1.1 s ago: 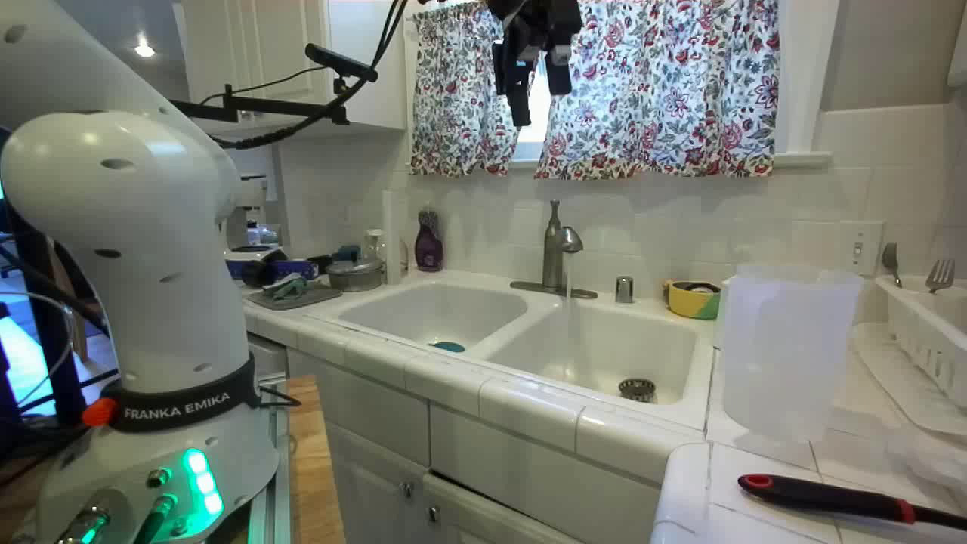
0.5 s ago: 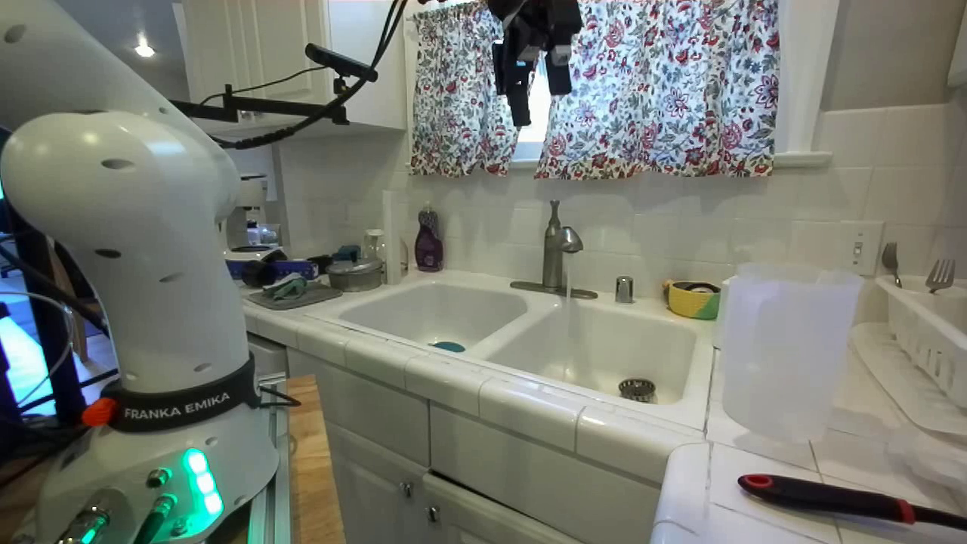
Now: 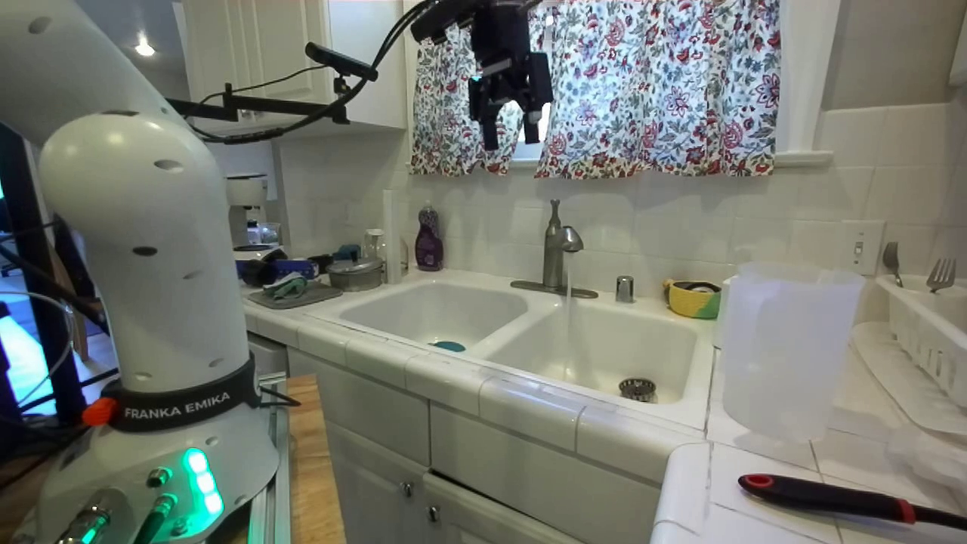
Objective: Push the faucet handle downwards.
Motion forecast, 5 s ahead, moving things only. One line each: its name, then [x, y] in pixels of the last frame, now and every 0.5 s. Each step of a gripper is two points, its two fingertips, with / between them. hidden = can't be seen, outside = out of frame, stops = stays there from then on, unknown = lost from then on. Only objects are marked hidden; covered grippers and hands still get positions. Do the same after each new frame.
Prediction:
gripper: [533, 144]/[496, 151] [524, 182]/[485, 180] [525, 188]/[487, 183] [545, 179]/[509, 175] [548, 181]/[516, 176] [548, 188]/[535, 186] [544, 188]/[541, 188] [543, 189]/[543, 189] [545, 192]/[545, 191] [552, 193]/[552, 193] [554, 198]/[553, 198]

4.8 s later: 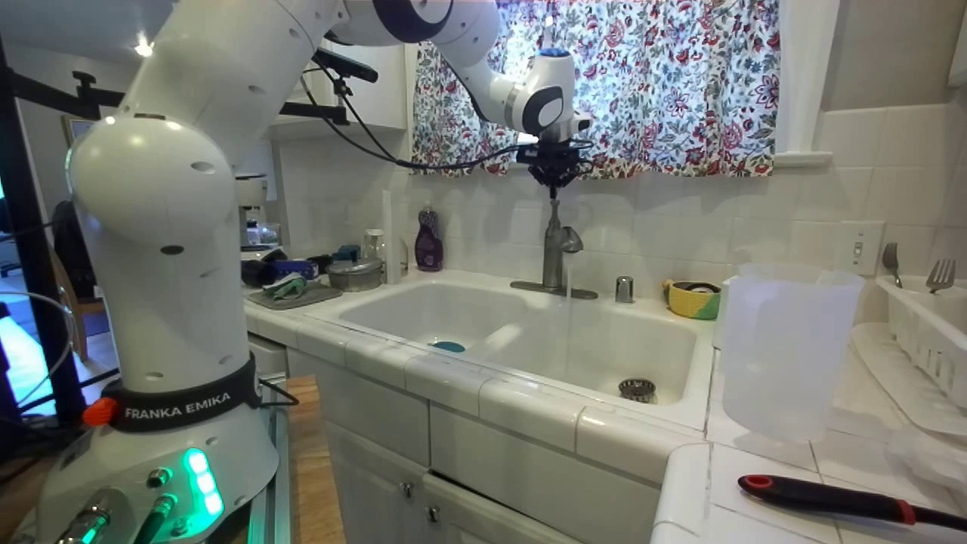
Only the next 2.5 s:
gripper: [554, 196]/[553, 196] [554, 198]/[554, 198] [558, 203]/[557, 203] [559, 202]/[559, 202] [581, 187]/[576, 187] [595, 174]/[569, 174]

